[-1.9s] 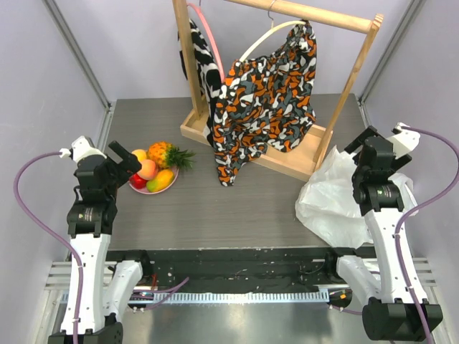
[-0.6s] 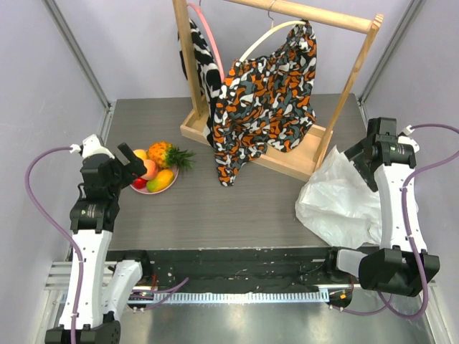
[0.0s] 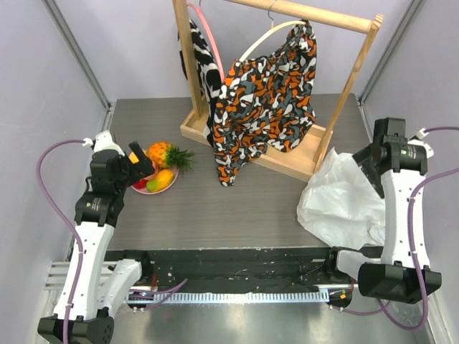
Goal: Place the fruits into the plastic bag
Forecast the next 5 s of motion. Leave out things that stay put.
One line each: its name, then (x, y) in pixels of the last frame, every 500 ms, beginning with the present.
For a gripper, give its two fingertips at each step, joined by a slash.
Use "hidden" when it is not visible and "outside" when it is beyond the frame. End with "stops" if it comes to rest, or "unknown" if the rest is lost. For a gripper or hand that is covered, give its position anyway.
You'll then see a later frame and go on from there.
white plastic bag: (349, 200) (349, 200) (337, 202) (326, 204) (308, 207) (260, 208) (237, 211) (235, 209) (236, 210) stops
robot's left gripper: (124, 171)/(149, 160) (126, 173)/(151, 162) (126, 172)/(151, 161) (126, 168)/(152, 157) (140, 166)/(165, 157) (158, 160)/(178, 152) (188, 157)/(203, 151) (200, 176)/(214, 172) (197, 191)/(213, 186) (192, 194)/(209, 190) (190, 196)/(207, 193)
robot's right gripper: (362, 167)/(379, 191) (347, 185)/(359, 211) (344, 193)/(353, 209) (328, 188)/(328, 188) (282, 187)/(282, 187) (227, 197)/(227, 197) (212, 211)/(212, 211) (212, 211)/(212, 210) (208, 207)/(224, 194) (240, 164)/(261, 163) (251, 159)/(272, 158)

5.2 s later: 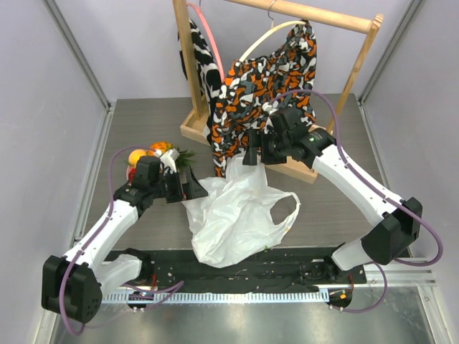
white plastic bag: (238, 213) (238, 209) (250, 176) (253, 197) (253, 199) (253, 199) (253, 198) (253, 195) (254, 195) (253, 198) (249, 205)
robot's left gripper: (189, 196)/(207, 193) (187, 194)/(206, 190) (190, 157)/(208, 151) (196, 166)/(211, 158) (205, 161)/(220, 154) (218, 156)/(233, 149) (235, 155)/(236, 155) (211, 161)/(211, 161) (209, 158)/(220, 158) (212, 155)/(230, 153) (219, 151)/(236, 148)
robot's right gripper: (244, 163)/(263, 161) (251, 166)/(251, 166) (250, 144)/(250, 144) (238, 187)/(238, 187) (235, 191)/(235, 191) (234, 192)/(234, 192) (234, 194)/(234, 193) (232, 175)/(256, 163) (237, 170)/(260, 162) (241, 176)/(243, 175) (233, 188)/(233, 187)

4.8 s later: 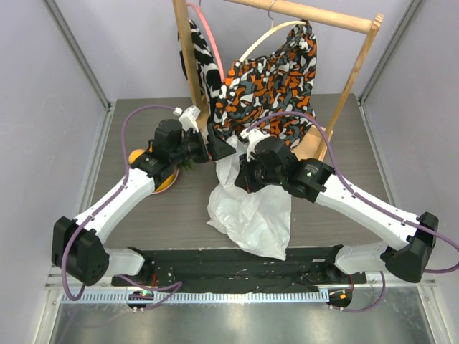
white plastic bag: (252, 201) (245, 211) (244, 210) (238, 207) (237, 206) (229, 170) (233, 197) (234, 210) (231, 212) (232, 211) (224, 174)
robot's left gripper: (218, 152)/(234, 149) (224, 151)/(236, 148) (222, 156)/(222, 156) (214, 158)/(214, 158) (213, 158)/(213, 158) (176, 142)/(176, 142) (184, 172)/(184, 172) (191, 174)/(191, 174) (189, 170)/(189, 170) (176, 164)/(176, 164) (168, 152)/(168, 152)
robot's right gripper: (237, 183)/(237, 183) (230, 193)/(230, 193) (225, 182)/(242, 175) (230, 151)/(250, 152) (233, 149)/(242, 150) (264, 113)/(264, 113) (285, 166)/(297, 168) (235, 128)/(256, 125) (213, 191)/(227, 186) (258, 242)/(279, 232) (239, 181)/(262, 177)

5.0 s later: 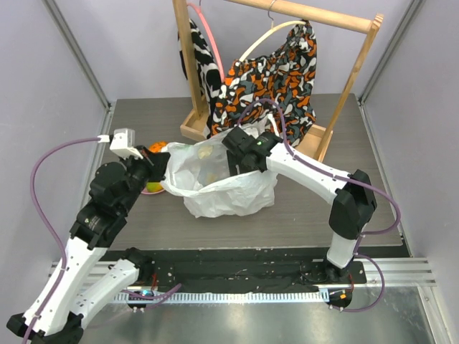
white plastic bag: (224, 173) (230, 183) (232, 189) (234, 189) (233, 191) (230, 193) (235, 188) stops
robot's left gripper: (168, 152)/(168, 152) (174, 174)/(174, 174) (177, 173)/(177, 173) (178, 170)/(178, 170) (177, 169)/(177, 169) (173, 168)/(174, 168) (151, 170)/(177, 165) (148, 152)/(174, 148) (126, 132)/(149, 117) (126, 167)/(147, 153) (133, 175)/(154, 162)
robot's right gripper: (239, 181)/(262, 177) (241, 188)/(263, 183) (215, 160)/(238, 157) (209, 126)/(232, 123) (227, 131)/(251, 126) (239, 136)/(239, 136) (262, 125)/(262, 125) (263, 129)/(263, 129) stops

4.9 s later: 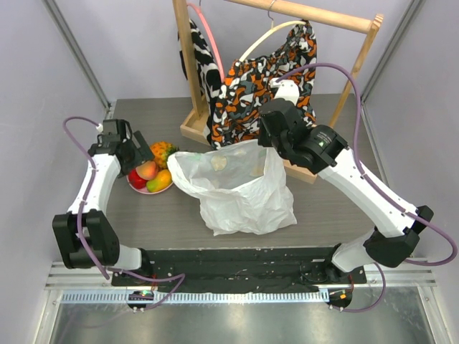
peach: (147, 169) (148, 170) (149, 170) (148, 169) (147, 167) (141, 142) (181, 122) (208, 136) (226, 159) (242, 171) hidden
robot's left gripper: (130, 172)/(151, 159) (138, 175)/(158, 162) (142, 175)/(157, 164) (141, 173)/(156, 162) (140, 172)/(156, 160) (132, 147)/(148, 136) (166, 117)/(185, 113) (203, 131)/(221, 132) (214, 156)/(231, 158) (233, 170)/(249, 174) (234, 182)/(253, 187)

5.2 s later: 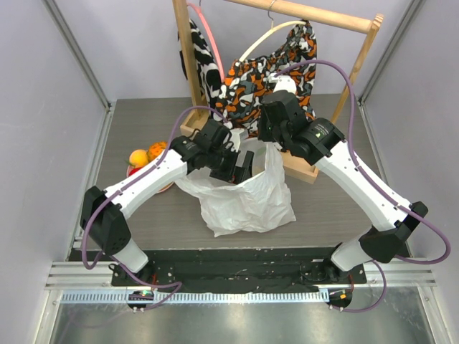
robot's left gripper: (233, 181)/(253, 187) (230, 176)/(251, 182) (223, 160)/(245, 166) (190, 132)/(212, 128) (146, 132)/(166, 117) (114, 160)/(135, 143) (122, 185)/(142, 172) (130, 184)/(146, 173) (133, 182)/(147, 172) (134, 179)/(145, 172) (132, 178)/(139, 173)

